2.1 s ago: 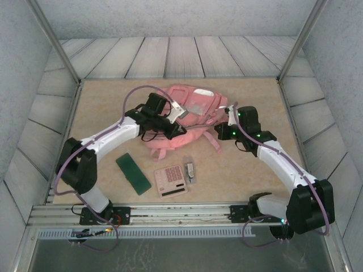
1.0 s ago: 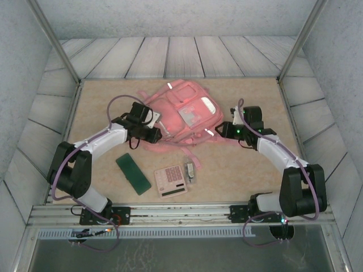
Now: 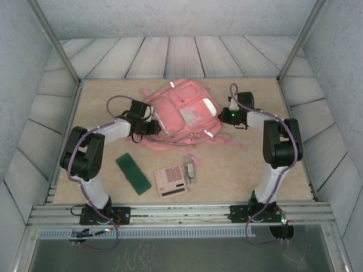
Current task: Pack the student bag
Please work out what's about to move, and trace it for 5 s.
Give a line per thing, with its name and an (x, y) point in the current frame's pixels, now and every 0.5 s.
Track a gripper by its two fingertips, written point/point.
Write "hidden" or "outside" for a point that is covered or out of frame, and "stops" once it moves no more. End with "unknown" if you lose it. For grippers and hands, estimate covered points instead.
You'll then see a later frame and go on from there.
robot's left gripper: (154, 127)/(161, 126) (155, 114)/(164, 114) (149, 113)/(160, 113) (161, 134)/(172, 136) (171, 141)/(181, 141) (177, 144)/(184, 144) (177, 142)/(181, 142) (176, 143)/(179, 142) (176, 142)/(178, 142) (174, 142)/(178, 142) (172, 141)/(178, 141)
robot's right gripper: (221, 116)/(222, 116) (219, 138)/(223, 140) (222, 133)/(226, 134) (220, 133)/(221, 134) (217, 132)/(217, 132) (216, 131)/(217, 131) stops

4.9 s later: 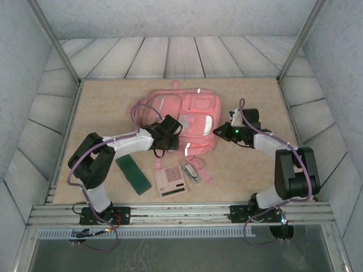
pink backpack: (179, 121) (178, 121) (178, 121) (178, 121) (180, 118) (185, 118) (189, 117) (190, 117) (190, 117) (190, 118) (187, 119)
robot's left gripper: (172, 142)/(177, 142) (172, 140)/(178, 140) (172, 141)/(174, 141) (169, 141)/(171, 141) (158, 136)/(159, 136) (169, 140)/(170, 140) (189, 139)/(189, 139) (194, 140)/(195, 140) (188, 141)/(189, 141) (160, 131)/(160, 131) (154, 127)/(155, 127)
robot's right gripper: (216, 130)/(216, 130) (213, 128)/(214, 128) (212, 126)/(212, 127) (213, 127)/(213, 127) (222, 121)/(223, 121) (221, 120)/(227, 123) (200, 128)/(207, 133) (201, 129)/(205, 134) (203, 131)/(203, 132) (210, 128)/(211, 128) (214, 118)/(214, 118)

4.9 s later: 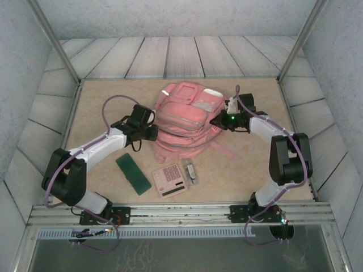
robot's left gripper: (154, 128)/(154, 128) (165, 135)/(166, 135) (197, 134)/(198, 135) (200, 137)/(201, 137) (194, 143)/(195, 144) (166, 132)/(167, 132) (157, 128)/(158, 128) (143, 132)/(153, 131) (119, 133)/(138, 128) (112, 154)/(130, 145) (120, 167)/(138, 156)
robot's right gripper: (214, 120)/(215, 121) (218, 106)/(224, 109) (212, 123)/(218, 127) (210, 128)/(214, 132) (210, 130)/(210, 130) (209, 125)/(209, 126) (206, 126)/(207, 126) (204, 123)/(207, 125) (189, 132)/(201, 129) (189, 130)/(203, 126) (188, 129)/(202, 125)

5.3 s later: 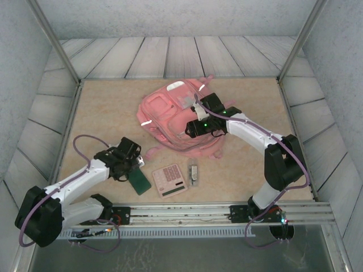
dark green pencil case: (133, 173) (133, 173) (137, 168) (150, 144) (164, 137) (168, 136) (168, 137) (181, 137) (183, 135) (181, 132) (183, 131)
robot's left gripper: (123, 168)/(140, 157) (125, 170)/(140, 161) (129, 161)/(143, 157) (147, 131)/(161, 135) (166, 123)/(177, 134) (169, 122)/(180, 133) (169, 121)/(183, 135) (159, 121)/(173, 135) (164, 131)/(169, 143) (168, 142)/(168, 150) (169, 143)/(169, 146)
robot's right gripper: (189, 129)/(203, 125) (190, 129)/(204, 124) (188, 129)/(202, 125) (183, 122)/(189, 119) (180, 120)/(185, 118) (178, 121)/(181, 120) (180, 122)/(182, 121) (191, 123)/(193, 122) (194, 122)/(194, 120) (194, 118)/(194, 115) (194, 115)/(193, 110)

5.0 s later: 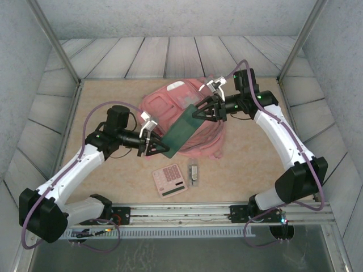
pink backpack: (182, 117) (182, 117) (182, 117) (182, 117) (182, 117) (182, 117) (182, 117) (178, 113) (167, 112) (161, 117) (165, 117)
dark green pencil case: (183, 131) (183, 116) (184, 100) (184, 94) (194, 97) (215, 104) (228, 121) (229, 128) (220, 130) (201, 129) hidden
robot's left gripper: (169, 143)/(169, 146) (171, 126)/(172, 128) (176, 112)/(176, 113) (178, 111)/(178, 112) (177, 113)/(179, 116) (174, 119)/(183, 125) (197, 130)/(203, 137) (195, 127)/(195, 127) (162, 93)/(163, 93) (165, 93)/(166, 93) (171, 93)/(172, 93)
robot's right gripper: (194, 114)/(193, 110) (198, 119)/(201, 110) (191, 101)/(190, 95) (187, 96)/(186, 92) (194, 92)/(194, 91) (216, 102)/(219, 102) (230, 122)/(234, 123) (231, 127)/(236, 128) (221, 128)/(225, 130) (198, 125)/(200, 127) (174, 109)/(176, 111)

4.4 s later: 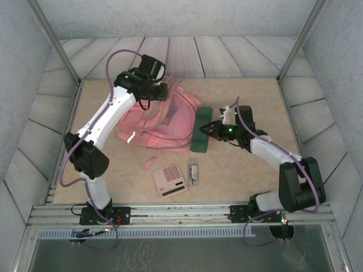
pink backpack: (161, 117) (165, 117) (169, 117) (171, 117) (171, 117) (172, 118) (170, 117) (166, 115) stops
robot's left gripper: (163, 92)/(163, 92) (171, 94)/(171, 94) (177, 90)/(177, 90) (180, 88)/(181, 88) (172, 88)/(173, 88) (169, 91)/(170, 90) (174, 93)/(174, 93) (182, 107)/(182, 108) (169, 122)/(178, 124) (152, 153)/(161, 153) (158, 164)/(167, 164)
robot's right gripper: (203, 127)/(205, 129) (181, 109)/(183, 111) (158, 109)/(160, 112) (149, 109)/(151, 112) (148, 111)/(154, 115) (166, 113)/(176, 117) (195, 124)/(207, 126) (203, 133)/(214, 135) (199, 161)/(208, 163) (189, 184)/(197, 185) (181, 190)/(188, 192)

